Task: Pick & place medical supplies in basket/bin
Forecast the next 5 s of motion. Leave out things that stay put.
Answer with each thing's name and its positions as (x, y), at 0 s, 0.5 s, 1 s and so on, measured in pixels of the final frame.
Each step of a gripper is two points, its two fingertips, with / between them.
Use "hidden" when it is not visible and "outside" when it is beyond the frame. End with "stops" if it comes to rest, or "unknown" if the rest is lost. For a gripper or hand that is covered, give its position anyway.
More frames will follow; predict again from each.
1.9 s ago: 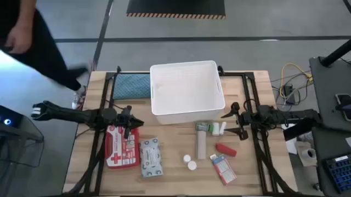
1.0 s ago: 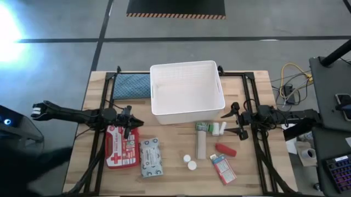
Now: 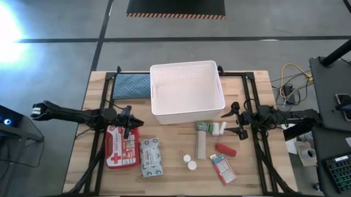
thin white gauze roll: (223, 128) (223, 128) (223, 128) (223, 128) hidden hidden hidden hidden (216, 137) hidden hidden
small white bottle: (216, 129) (216, 129) (216, 129) (215, 129) (215, 129) (215, 129) (213, 129) (211, 128) stops
green bottle: (204, 127) (204, 127) (204, 127) (204, 127) (204, 127) (203, 127) (201, 127) (198, 127) (195, 126) (194, 128) (192, 129)
robot's right gripper: (223, 129)/(221, 118) (222, 115)/(220, 114) (222, 130)/(224, 135) (227, 127)/(236, 129) (222, 127)/(230, 131) (223, 126)/(231, 129) (226, 128)/(228, 129) (226, 130)/(228, 130) (211, 135)/(211, 135) (188, 100)/(189, 99) (199, 85)/(201, 84)

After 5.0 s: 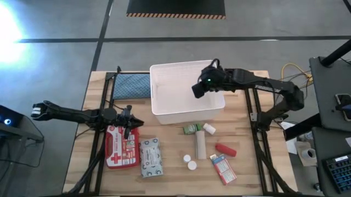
red first aid kit: (122, 145) (122, 147) (122, 148) (122, 149) (122, 149) (122, 149) (124, 149) (132, 147) stops
grey patterned flat box: (151, 158) (151, 158) (151, 158) (151, 158) (151, 158) (151, 158) (152, 159) (158, 166) stops
robot's left gripper: (144, 123)/(144, 124) (144, 123)/(144, 124) (145, 121)/(145, 121) (146, 115)/(145, 115) (144, 122)/(145, 124) (123, 129)/(124, 134) (118, 138)/(120, 142) (138, 133)/(140, 137) (122, 121)/(125, 125) (121, 129)/(125, 135) (121, 133)/(126, 138)
robot's right gripper: (199, 85)/(201, 84) (189, 87)/(197, 81) (188, 104)/(194, 96) (194, 124)/(200, 116) (198, 131)/(204, 123) (198, 132)/(204, 124) (196, 128)/(201, 120) (196, 126)/(201, 119) (196, 124)/(200, 117) stops

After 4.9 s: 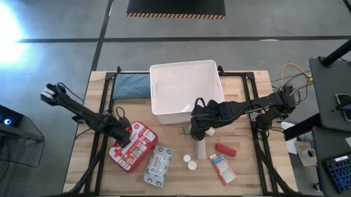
white plastic basket: (187, 92) (187, 92) (187, 92) (189, 90) (185, 92) (180, 95) stops
red first aid kit: (133, 147) (131, 144) (132, 135) (152, 103) (172, 87) (174, 88) stops
robot's left gripper: (121, 132)/(125, 138) (127, 136)/(128, 138) (125, 121)/(126, 122) (134, 85)/(135, 86) (165, 65)/(165, 67) (166, 70)/(168, 75) (146, 72)/(149, 79) (134, 107)/(136, 112) (134, 111)/(136, 116) (137, 111)/(139, 116) (138, 112)/(141, 117)
robot's right gripper: (196, 123)/(201, 116) (196, 123)/(201, 116) (193, 120)/(198, 113) (197, 104)/(203, 99) (213, 88)/(219, 84) (212, 92)/(219, 87) (224, 127)/(229, 123) (214, 143)/(217, 137) (212, 136)/(219, 125) (210, 134)/(217, 124) (208, 138)/(212, 127)

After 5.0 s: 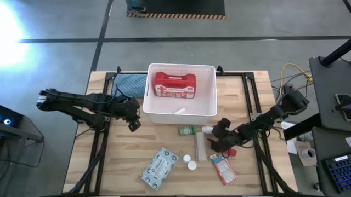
small white bottle: (208, 130) (208, 130) (206, 132) (202, 114) (197, 112) (191, 113) (189, 113) (191, 113) stops
red bandage roll: (226, 150) (226, 150) (226, 150) (226, 150) (226, 150) (226, 150) (226, 150) (226, 150) (219, 135) (211, 115) (204, 105)
robot's right gripper: (208, 138)/(212, 127) (207, 137)/(211, 127) (206, 134)/(208, 130) (197, 126)/(201, 121) (193, 88)/(201, 82) (222, 129)/(229, 119) (229, 151)/(234, 140) (226, 154)/(231, 144) (221, 145)/(225, 142) (206, 117)/(208, 114) (195, 93)/(201, 86)

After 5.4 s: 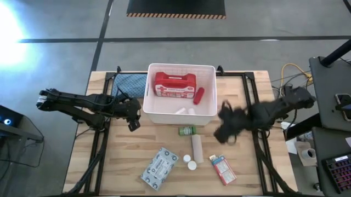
white plastic basket: (180, 95) (180, 95) (180, 95) (180, 95) (180, 95) (180, 95) (184, 93) (187, 92) stops
small white bottle: (191, 113) (193, 113) (194, 112) (192, 112) (193, 112) (194, 112) (196, 111) (198, 109) (201, 109) (199, 109) (197, 109)
beige bandage roll: (197, 149) (197, 149) (197, 149) (199, 149) (195, 136) (200, 80) (194, 88) (188, 96) (185, 99) stops
robot's left gripper: (139, 110)/(141, 115) (140, 110)/(143, 115) (139, 114)/(141, 120) (135, 116)/(137, 122) (131, 115)/(132, 121) (140, 117)/(142, 122) (152, 124)/(153, 130) (174, 130)/(176, 138) (186, 131)/(189, 139) (183, 129)/(185, 138) (183, 132)/(185, 141)
robot's right gripper: (216, 131)/(223, 123) (202, 150)/(212, 148) (190, 148)/(200, 146) (193, 154)/(202, 151) (192, 138)/(195, 137) (195, 85)/(203, 84) (197, 99)/(206, 93) (221, 126)/(229, 117) (228, 139)/(234, 126) (230, 139)/(236, 127) (232, 135)/(238, 124)

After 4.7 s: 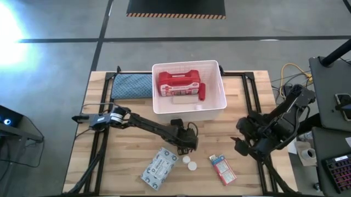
green bottle: hidden hidden hidden hidden (176, 91) (171, 106) (176, 106) (176, 106) (173, 106) (175, 106) (177, 106)
robot's left gripper: (182, 131)/(184, 140) (182, 133)/(184, 141) (191, 134)/(193, 141) (191, 99)/(195, 107) (166, 87)/(173, 96) (159, 107)/(164, 119) (150, 129)/(152, 142) (149, 133)/(150, 146) stops
robot's right gripper: (231, 137)/(237, 125) (232, 135)/(238, 124) (231, 134)/(238, 123) (232, 132)/(238, 121) (230, 138)/(236, 127) (210, 166)/(213, 153) (195, 181)/(200, 169) (193, 173)/(199, 162) (189, 171)/(194, 160) stops

